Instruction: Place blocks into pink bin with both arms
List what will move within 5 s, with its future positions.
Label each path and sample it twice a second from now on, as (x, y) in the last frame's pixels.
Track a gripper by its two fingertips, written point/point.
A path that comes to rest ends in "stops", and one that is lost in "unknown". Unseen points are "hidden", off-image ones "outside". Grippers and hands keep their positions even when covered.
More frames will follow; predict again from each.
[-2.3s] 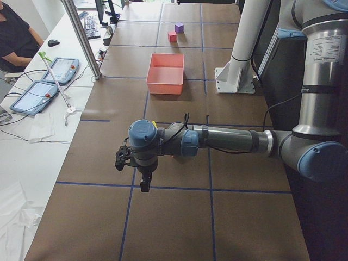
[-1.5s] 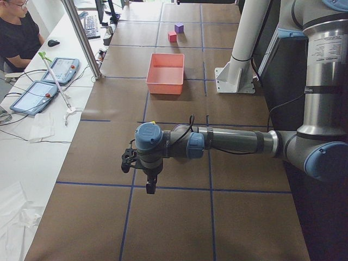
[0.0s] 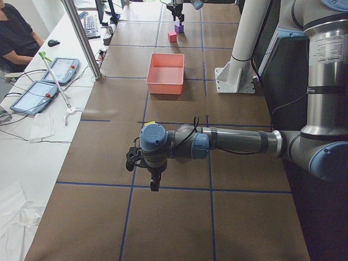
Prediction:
purple block: (179, 28) (179, 28) (179, 27) (179, 26) (179, 28) (176, 38) (169, 52) (166, 67) (167, 76) (169, 78) (170, 79)
robot's left gripper: (157, 187)/(160, 167) (157, 186)/(160, 167) (156, 185)/(159, 165) (155, 178)/(159, 158) (156, 168)/(160, 150) (158, 153)/(159, 136) (164, 152)/(163, 137) (172, 160)/(169, 145) (178, 156)/(173, 142) (179, 153)/(174, 140) (177, 155)/(172, 143)
robot's right gripper: (180, 25)/(175, 21) (181, 27)/(175, 22) (183, 29)/(177, 25) (183, 30)/(179, 28) (183, 29)/(180, 28) (178, 40)/(177, 39) (169, 56)/(170, 53) (168, 65)/(170, 61) (169, 62)/(171, 58) (170, 49)/(172, 45) (170, 43)/(173, 40)

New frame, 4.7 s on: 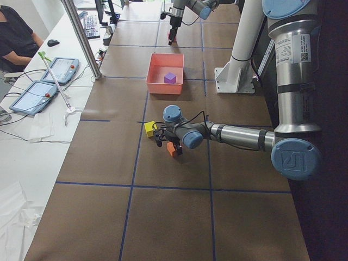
orange block: (175, 148) (173, 140) (171, 132) (166, 97) (160, 63) (165, 59) (165, 64) (165, 66) (165, 66) (165, 66) hidden
robot's left gripper: (178, 154)/(173, 141) (176, 155)/(173, 145) (172, 135)/(170, 127) (160, 90)/(156, 83) (163, 68)/(159, 61) (168, 63)/(165, 57) (172, 64)/(166, 54) (172, 62)/(166, 51) (171, 60)/(166, 49) (167, 68)/(162, 57) (164, 92)/(162, 80)
robot's right gripper: (170, 46)/(173, 42) (170, 42)/(173, 39) (171, 37)/(174, 33) (169, 31)/(172, 26) (167, 24)/(168, 18) (167, 25)/(167, 18) (168, 28)/(166, 22) (172, 35)/(169, 29) (175, 38)/(171, 33) (174, 38)/(171, 34) (169, 37)/(168, 34)

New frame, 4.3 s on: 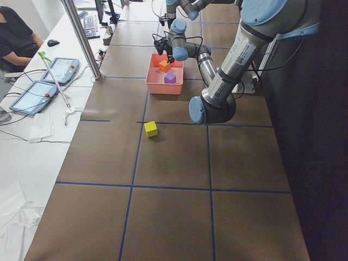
red block: hidden hidden hidden (175, 59) (174, 67) (173, 72) (173, 72) hidden hidden hidden hidden
yellow block: (151, 129) (151, 129) (151, 129) (151, 129) (151, 129) (151, 129) (151, 129) (150, 116) (149, 96) (152, 88) (157, 86)
robot's left gripper: (168, 63)/(162, 52) (166, 84)/(163, 72) (162, 107)/(161, 95) (160, 119)/(158, 106) (160, 128)/(157, 116) (158, 133)/(156, 122) (156, 133)/(153, 122) (153, 133)/(151, 123) (151, 112)/(150, 105) (157, 77)/(154, 70) (160, 73)/(157, 66)
robot's right gripper: (174, 39)/(172, 35) (170, 36)/(169, 33) (172, 46)/(172, 44) (176, 59)/(177, 55) (177, 64)/(178, 60) (175, 55)/(176, 50) (173, 40)/(176, 36) (173, 39)/(176, 35) (173, 38)/(175, 34) (171, 35)/(173, 30) (172, 35)/(173, 29)

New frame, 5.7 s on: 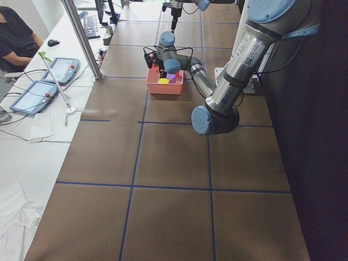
robot's left gripper: (161, 78)/(156, 66) (164, 91)/(161, 78) (167, 124)/(168, 111) (161, 153)/(168, 138) (165, 181)/(172, 163) (168, 185)/(173, 165) (170, 184)/(174, 164) (175, 188)/(178, 168) (178, 190)/(180, 169) (180, 193)/(182, 172) (180, 194)/(182, 173)
robot's right gripper: (173, 35)/(174, 29) (172, 31)/(173, 25) (171, 21)/(171, 15) (173, 9)/(172, 4) (181, 3)/outside stops

